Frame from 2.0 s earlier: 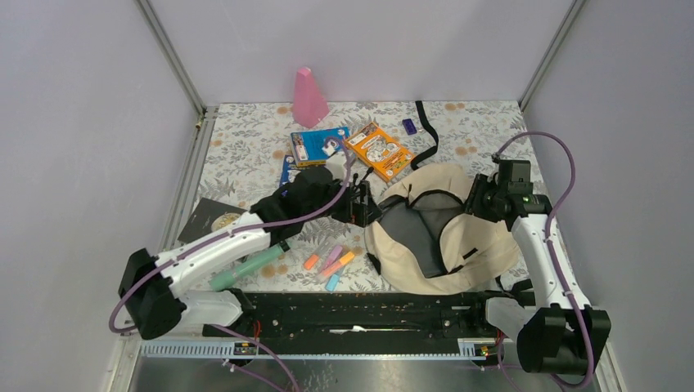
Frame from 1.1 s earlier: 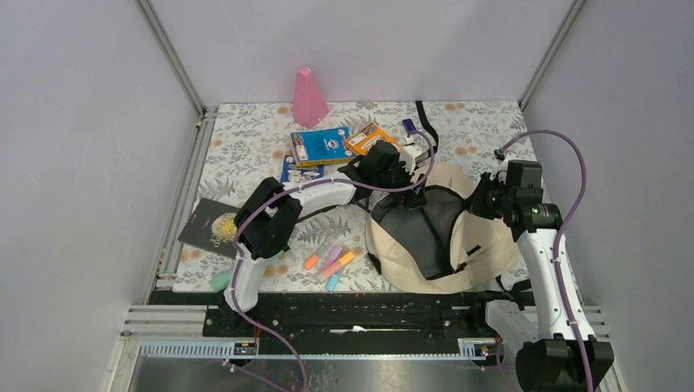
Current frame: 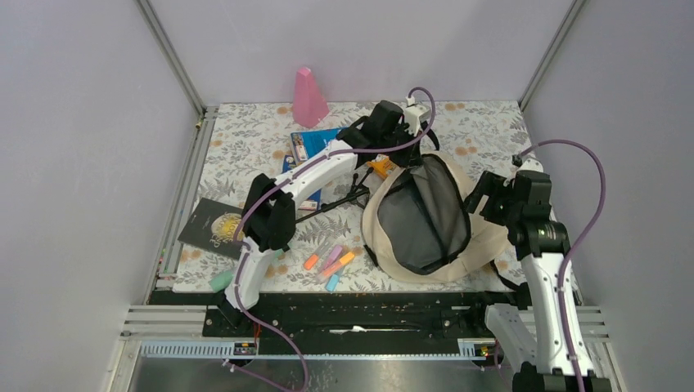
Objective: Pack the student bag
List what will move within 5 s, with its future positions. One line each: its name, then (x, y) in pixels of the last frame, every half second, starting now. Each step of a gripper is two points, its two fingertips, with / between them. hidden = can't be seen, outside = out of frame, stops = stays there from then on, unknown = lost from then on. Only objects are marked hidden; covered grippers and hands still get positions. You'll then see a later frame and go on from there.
robot's left gripper: (421, 162)/(421, 162) (413, 165)/(413, 165) (412, 165)/(413, 165) (412, 164)/(412, 164) (407, 161)/(407, 161) (403, 153)/(424, 166) (399, 134)/(424, 150) (334, 171)/(363, 177) (255, 210)/(282, 198) (279, 173)/(295, 157) (297, 167)/(308, 152)
robot's right gripper: (467, 199)/(494, 208) (432, 224)/(458, 225) (408, 232)/(435, 230) (422, 229)/(434, 228) (469, 212)/(469, 212) (466, 213)/(478, 219) (461, 195)/(488, 207) (458, 192)/(487, 201) (371, 191)/(398, 182) (346, 181)/(374, 170) (361, 173)/(392, 162)

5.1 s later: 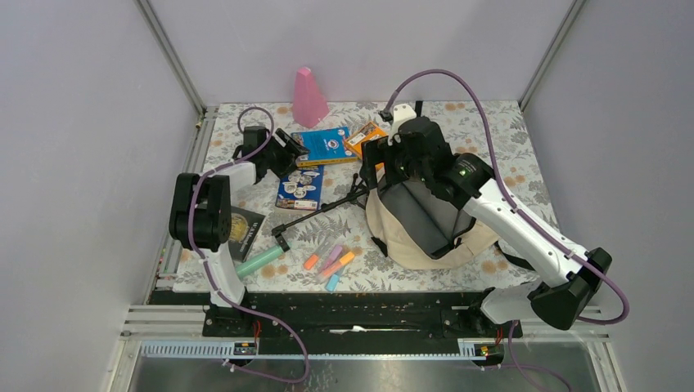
light blue book: (322, 147) (323, 146) (314, 142) (305, 137) (316, 152) (358, 218) (371, 240) (374, 240) (387, 232) (411, 221) (422, 218)
robot's left gripper: (297, 167)/(309, 152) (300, 163)/(307, 153) (301, 158)/(303, 155) (285, 153)/(288, 150) (289, 160)/(292, 160) (324, 215)/(325, 218) (324, 226)/(324, 230) (329, 222)/(328, 227) (315, 185)/(330, 208) (287, 174)/(314, 182) (284, 179)/(313, 184)
robot's right gripper: (361, 173)/(392, 162) (367, 173)/(398, 162) (370, 176)/(401, 165) (374, 177)/(406, 166) (377, 186)/(407, 170) (378, 217)/(396, 190) (372, 242)/(377, 216) (370, 236)/(370, 232) (398, 214)/(402, 209) (414, 190)/(420, 186) (401, 196)/(407, 192)

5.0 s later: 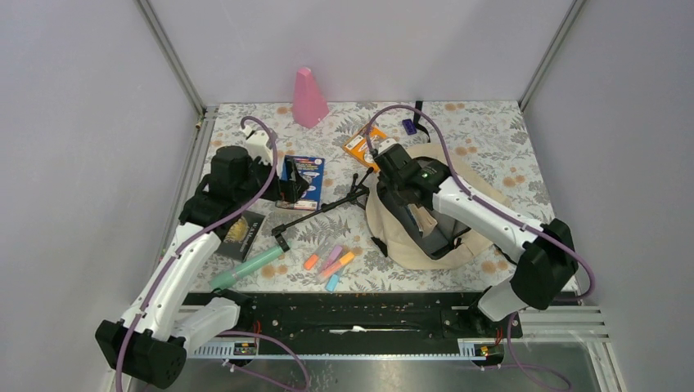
beige backpack: (437, 207) (437, 207) (437, 207) (437, 206) (438, 205) (438, 203) (440, 201) (440, 203) (441, 203) (443, 202) (446, 196)
light blue book: (422, 218) (422, 220) (423, 221) (422, 219) (422, 217) (421, 214) (420, 210) (420, 211) (419, 211) (421, 210) (431, 201)
robot's left gripper: (280, 178)/(309, 184) (338, 201)/(363, 198) (362, 214)/(387, 209) (382, 211)/(382, 211) (378, 213)/(379, 213) (378, 210)/(378, 209) (383, 212)/(383, 212) (386, 213)/(386, 212) (386, 213)/(386, 213) (388, 212)/(389, 212) (413, 167)/(413, 167)
robot's right gripper: (402, 195)/(407, 191) (405, 198)/(410, 195) (408, 201)/(414, 198) (408, 204)/(413, 201) (403, 203)/(408, 199) (407, 201)/(412, 198) (407, 207)/(429, 192) (404, 207)/(432, 192) (450, 186)/(482, 181) (456, 183)/(472, 180) (484, 133)/(484, 133)

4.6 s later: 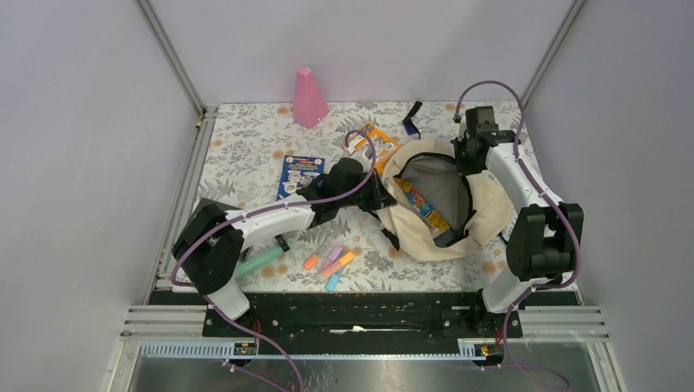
light blue book: (424, 208) (434, 199) (439, 195) (434, 200) (432, 203) hidden hidden hidden hidden hidden hidden
robot's left gripper: (396, 202)/(397, 202) (414, 167)/(414, 167) (396, 203)/(396, 203) (373, 219)/(392, 220) (336, 197)/(363, 198) (283, 199)/(310, 191) (270, 209)/(293, 197) (284, 204)/(300, 194) (292, 201)/(300, 195) (300, 189)/(301, 188) (288, 173)/(289, 173)
robot's right gripper: (462, 173)/(462, 173) (491, 134)/(491, 134) (482, 167)/(482, 167) (466, 179)/(477, 179) (462, 174)/(496, 176) (448, 172)/(480, 175) (442, 174)/(472, 176) (441, 175)/(471, 178) (441, 176)/(471, 179) (440, 178)/(469, 181) (403, 183)/(429, 182)

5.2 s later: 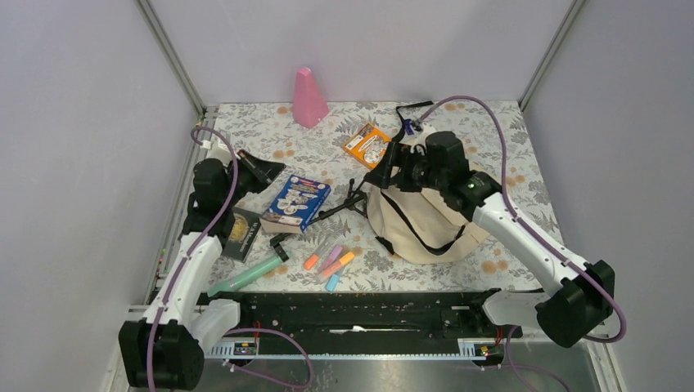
dark blue book: (296, 203) (293, 199) (293, 199) (292, 199) (292, 199) (291, 199) (290, 198) (289, 198) (288, 196) (291, 193) (288, 165)
robot's left gripper: (285, 165)/(285, 165) (273, 192)/(292, 183) (254, 195)/(282, 183) (253, 188)/(278, 177) (263, 202)/(284, 191) (273, 201)/(286, 195) (274, 200)/(285, 194) (274, 200)/(283, 195) (274, 197)/(277, 196) (279, 186)/(279, 186) (268, 166)/(269, 166)
robot's right gripper: (366, 178)/(389, 180) (340, 193)/(362, 196) (333, 196)/(356, 198) (304, 190)/(330, 193) (302, 200)/(329, 205) (292, 198)/(317, 205) (291, 193)/(314, 203) (295, 194)/(314, 202) (294, 192)/(312, 197) (291, 194)/(314, 199) (288, 164)/(312, 168)

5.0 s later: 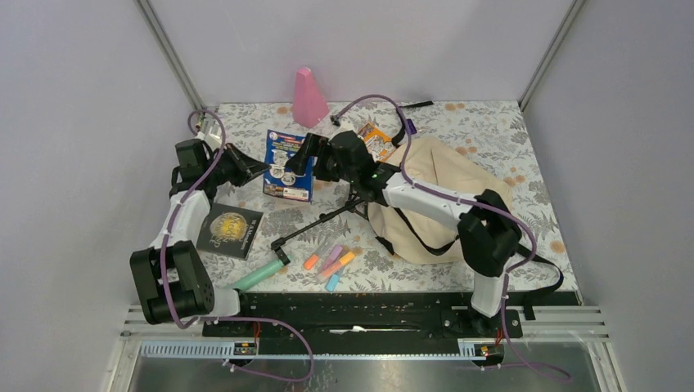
dark blue book: (288, 166) (286, 149) (300, 148) (319, 151) (397, 146) (461, 170) (480, 196) (481, 204) (473, 207) (455, 210) (437, 214)
robot's left gripper: (269, 166)/(269, 166) (263, 151)/(263, 150) (275, 146)/(276, 146) (288, 149)/(291, 149) (321, 175)/(339, 189) (383, 187)/(393, 214) (397, 196)/(401, 226) (405, 196)/(408, 217) (412, 200)/(412, 201) (432, 165)/(433, 165) (441, 160)/(442, 161)
robot's right gripper: (288, 164)/(312, 168) (307, 152)/(330, 155) (297, 157)/(314, 158) (316, 156)/(320, 156) (392, 144)/(398, 145) (466, 173)/(472, 176) (473, 199)/(480, 202) (474, 205)/(481, 208) (480, 209)/(487, 212) (453, 230)/(457, 232) (431, 217)/(434, 220)

